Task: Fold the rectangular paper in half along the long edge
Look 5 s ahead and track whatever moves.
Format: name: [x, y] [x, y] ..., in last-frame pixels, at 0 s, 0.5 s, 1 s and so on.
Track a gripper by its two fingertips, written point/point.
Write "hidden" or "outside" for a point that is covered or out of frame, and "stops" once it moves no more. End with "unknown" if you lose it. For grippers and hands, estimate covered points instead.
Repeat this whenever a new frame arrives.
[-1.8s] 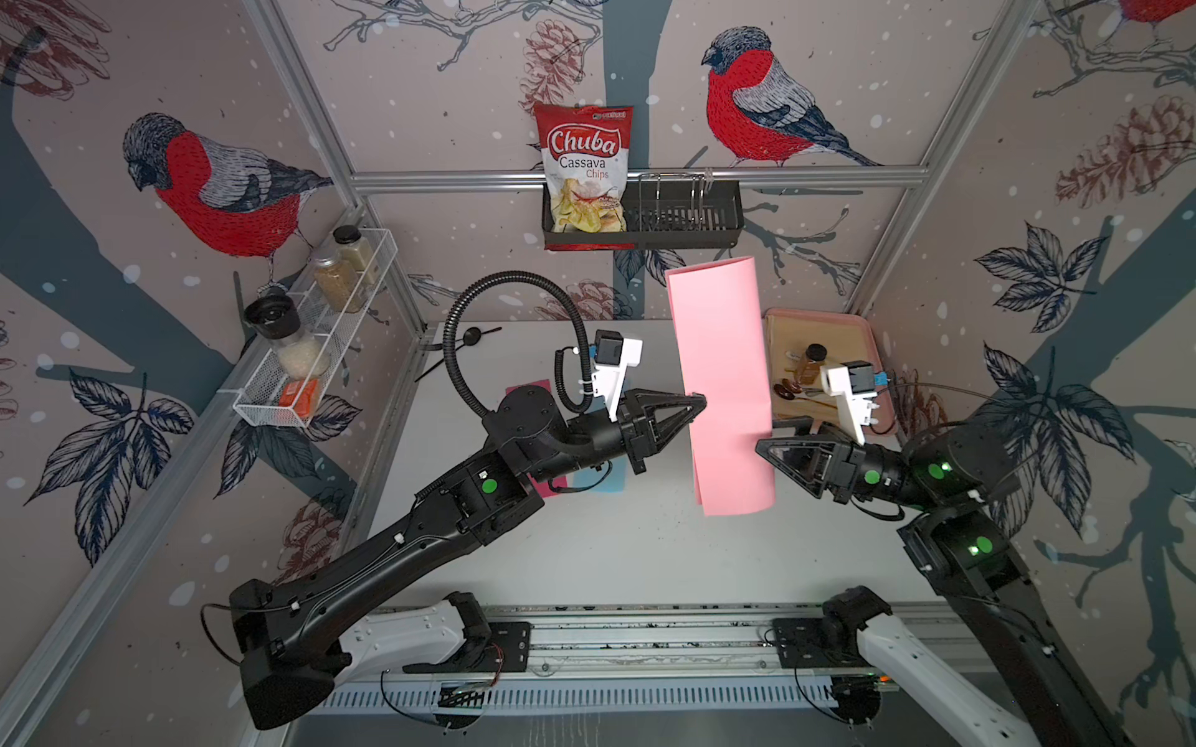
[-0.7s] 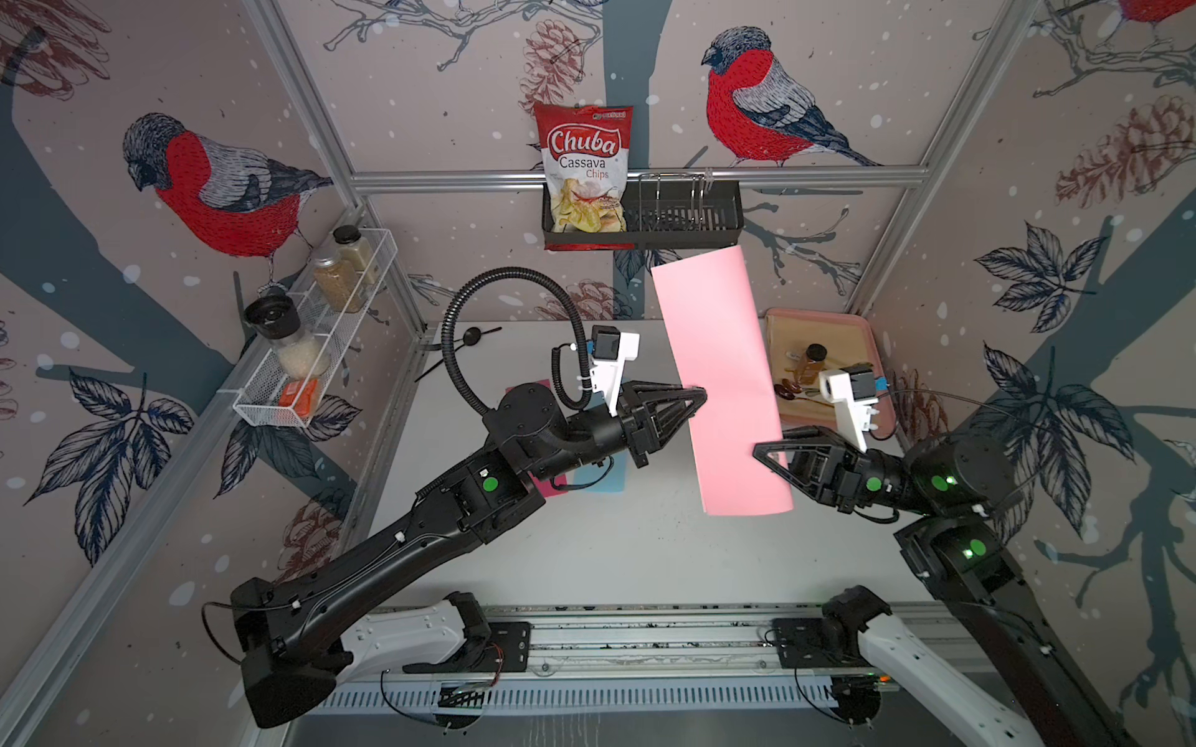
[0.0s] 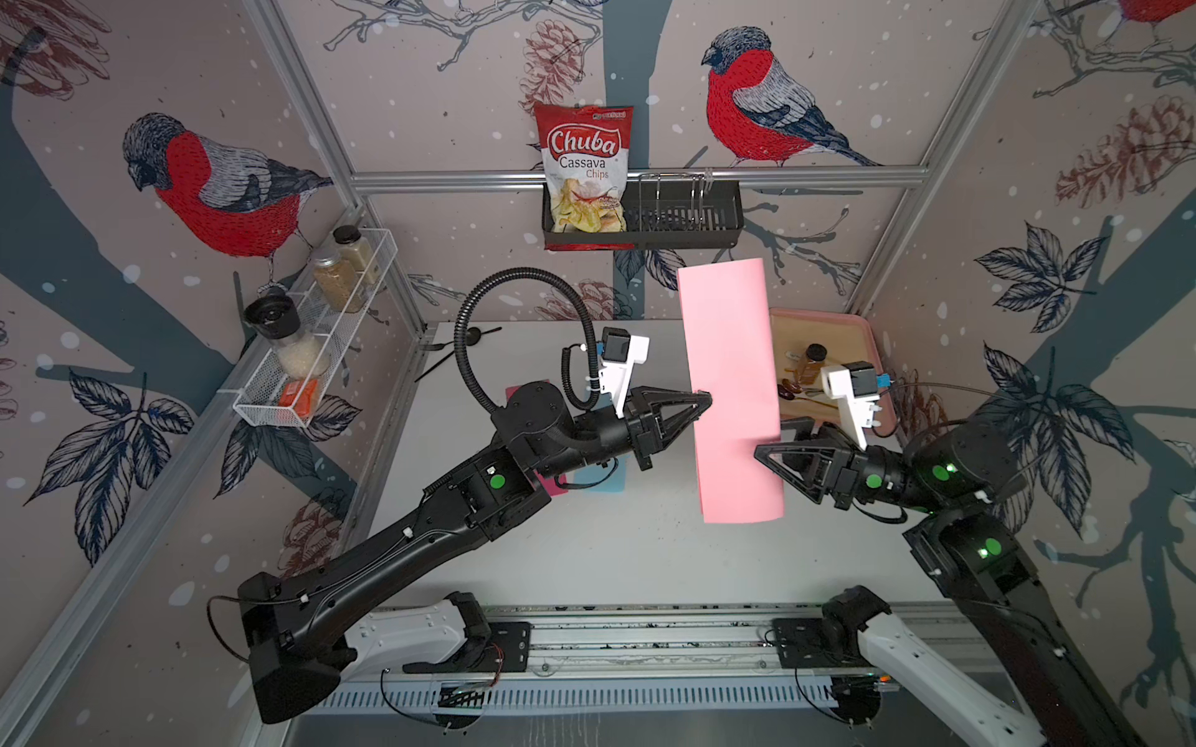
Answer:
light pink paper: [733, 392] [753, 424] [753, 427] [753, 430] [754, 426] [753, 419] [756, 420] [758, 419] [756, 420] [750, 420] [746, 418]
robot's left gripper: [708, 401]/[709, 401] [727, 430]/[727, 430] [729, 436]/[729, 436] [729, 437]/[729, 437] [725, 432]/[725, 432] [724, 427]/[724, 427] [726, 426]/[726, 427] [726, 427]/[726, 427] [727, 425]/[728, 426] [728, 424]/[731, 429] [737, 431]/[738, 432]
robot's right gripper: [755, 448]/[747, 430] [750, 409]/[747, 391] [763, 386]/[763, 377] [765, 383]/[765, 377] [760, 406]/[754, 392] [755, 433]/[750, 419] [751, 434]/[750, 427] [753, 429]/[752, 422] [754, 426]/[754, 426] [749, 427]/[749, 427] [741, 425]/[741, 425]

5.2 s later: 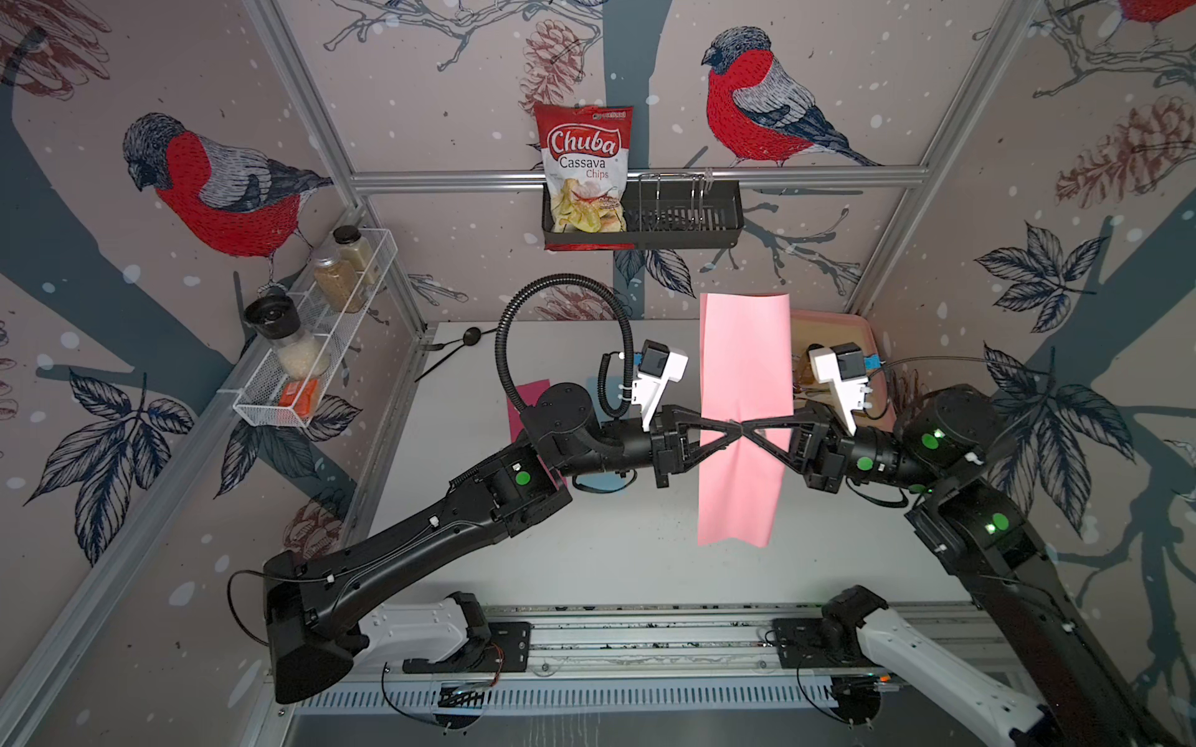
robot's right gripper: [740, 426]/[740, 426] [745, 429]/[745, 424] [750, 431]/[750, 429] [746, 430]/[746, 430] [753, 440]/[751, 423] [763, 432]/[763, 430] [776, 443]/[774, 437] [773, 441]/[772, 436] [771, 421]/[771, 421] [773, 406]/[773, 406] [777, 392]/[777, 391]

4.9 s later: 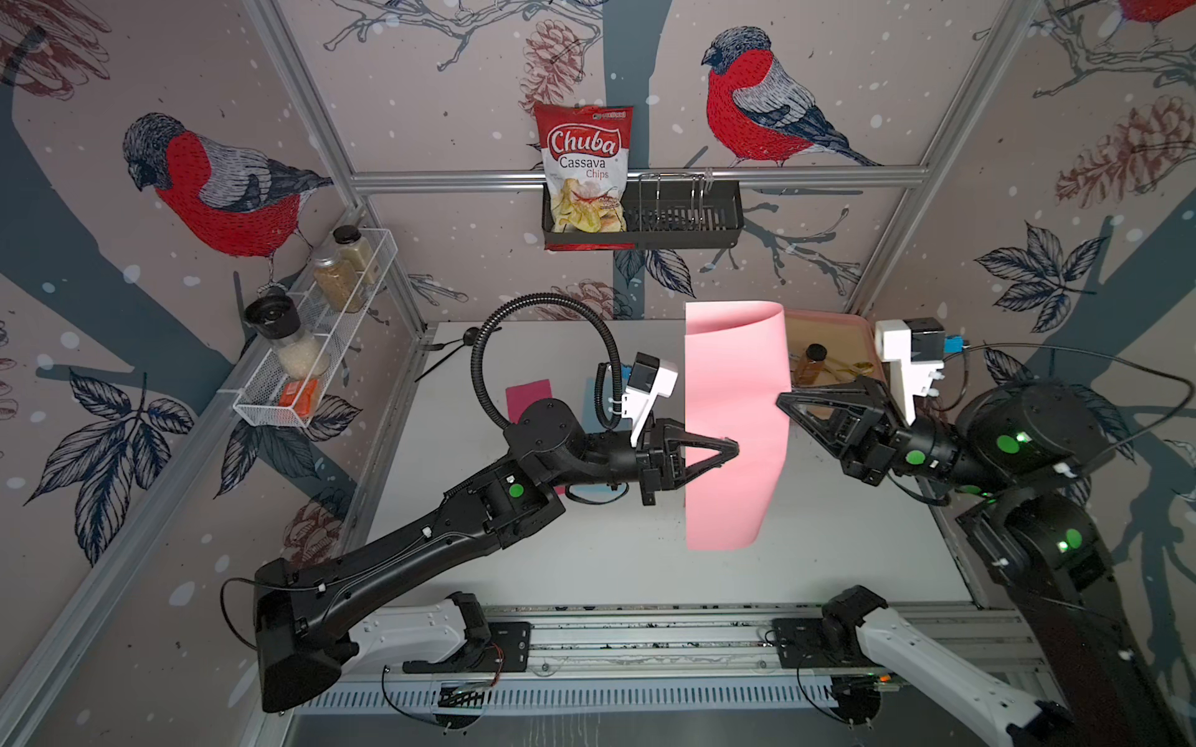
light pink paper: [736, 422] [736, 428] [733, 431] [735, 443] [738, 443] [739, 444] [740, 446] [739, 451] [739, 450] [743, 442] [746, 433]
robot's left gripper: [734, 448]/[734, 449] [733, 452]/[733, 452] [730, 454]/[730, 455] [734, 462]/[734, 463] [735, 466]/[735, 466] [735, 467]/[735, 467] [738, 470]/[738, 470] [741, 461]/[741, 461] [748, 438]/[748, 439] stops
robot's right gripper: [777, 395]/[777, 393] [779, 379]/[779, 379] [781, 365]/[781, 364] [782, 353]/[782, 352] [787, 342]/[787, 338] [794, 330]/[794, 327] [797, 326]/[797, 324] [822, 358]/[825, 328] [806, 419]/[808, 392] [798, 421]/[798, 415] [812, 427]/[810, 417]

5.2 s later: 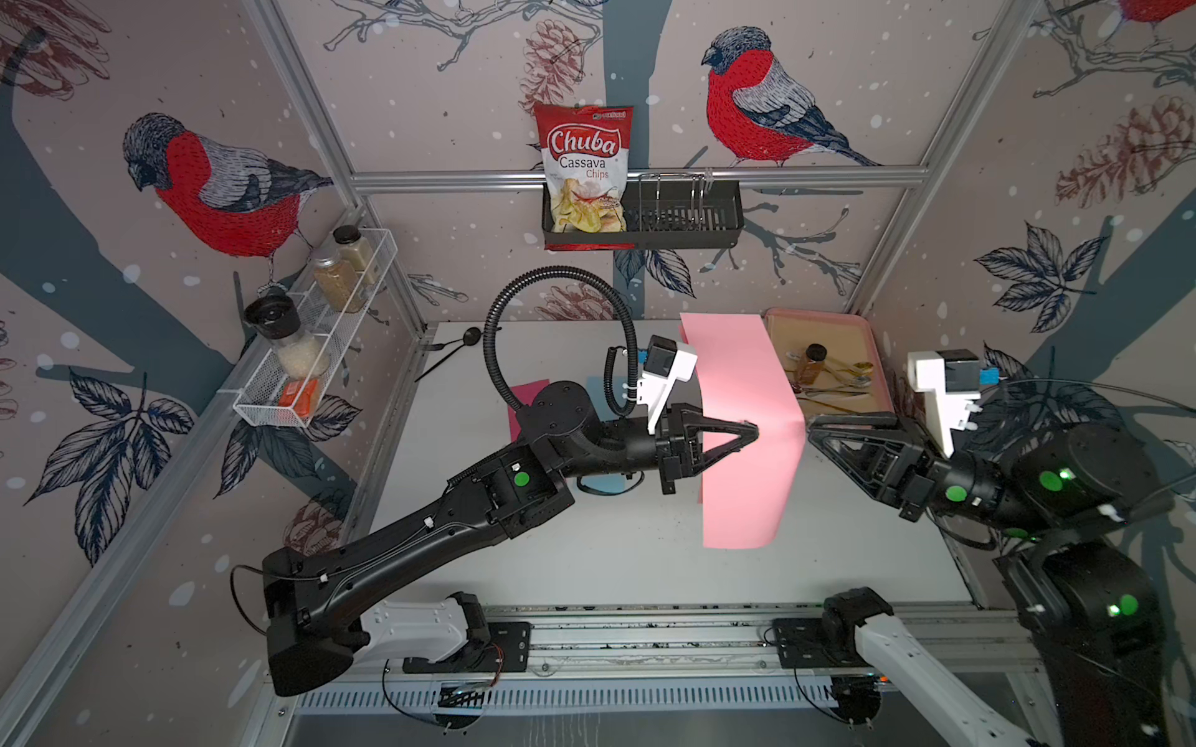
light pink paper: [747, 430] [750, 430] [755, 422] [756, 419] [752, 430] [750, 437] [750, 431] [748, 422] [744, 408] [742, 402] [740, 397]
robot's left gripper: [754, 432]/[754, 432] [753, 431]/[753, 431] [756, 432]/[756, 432] [756, 432]/[756, 432] [755, 432]/[755, 433] [755, 431]/[756, 431] [755, 424]/[755, 425] [752, 411]/[752, 412] [751, 403]/[751, 404] [747, 395]/[747, 396] [743, 389]/[743, 390]
robot's right gripper: [810, 429]/[808, 419] [801, 432]/[800, 424] [801, 434]/[800, 431] [800, 443]/[799, 440] [793, 452]/[793, 452] [794, 462]/[794, 462] [791, 473]/[790, 471] [788, 485]/[786, 482] [785, 488]/[785, 488] [784, 494]/[783, 493] [783, 498]/[782, 498]

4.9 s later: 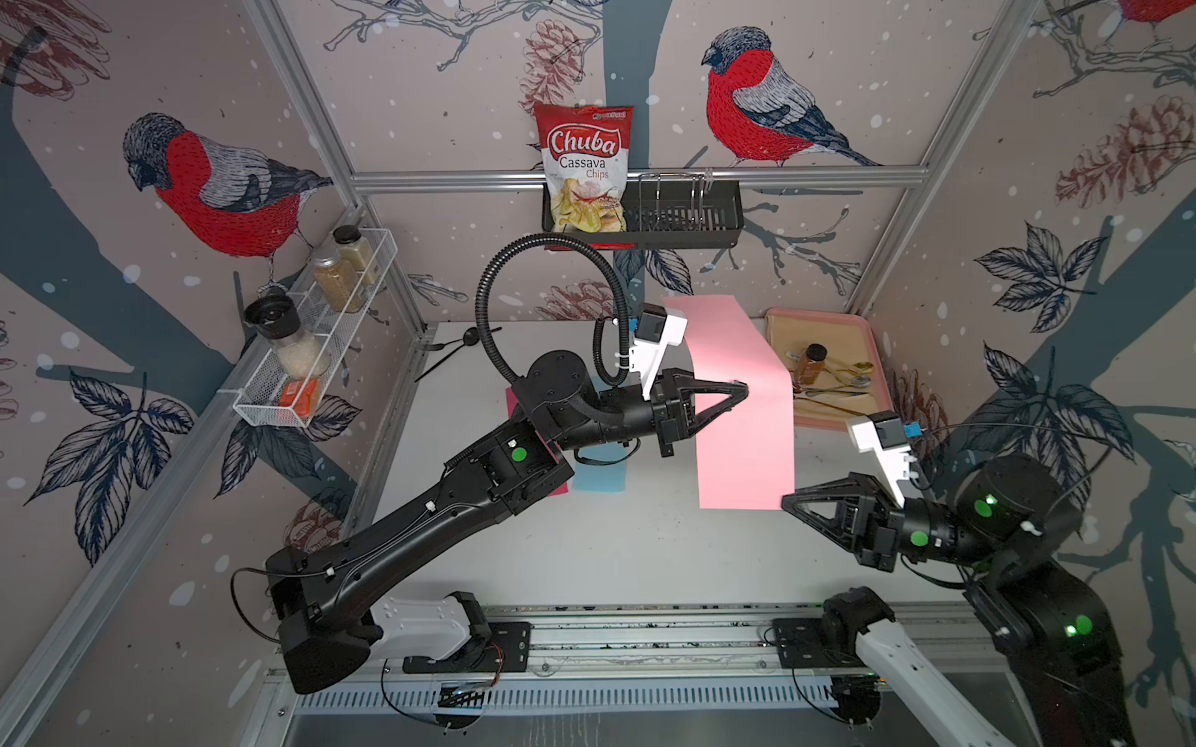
light pink paper: [740, 398] [738, 394] [706, 387] [690, 424] [683, 442] [679, 434] stops
robot's left gripper: [743, 390]/[744, 390] [741, 387]/[741, 388] [703, 389]/[704, 389] [691, 428]/[691, 428] [686, 434]/[686, 433] [663, 426]/[694, 426] [616, 416]/[657, 419] [519, 403]/[568, 406] [456, 459]/[505, 451] [443, 439]/[490, 429] [458, 418]/[503, 413]
robot's right gripper: [783, 499]/[782, 497] [783, 498]/[783, 498] [787, 448]/[800, 434] [752, 425]/[774, 430] [751, 425]/[775, 430] [743, 426]/[784, 434] [780, 399]/[828, 416] [808, 417]/[858, 432] [802, 424]/[848, 437] [799, 420]/[845, 431] [800, 409]/[846, 421]

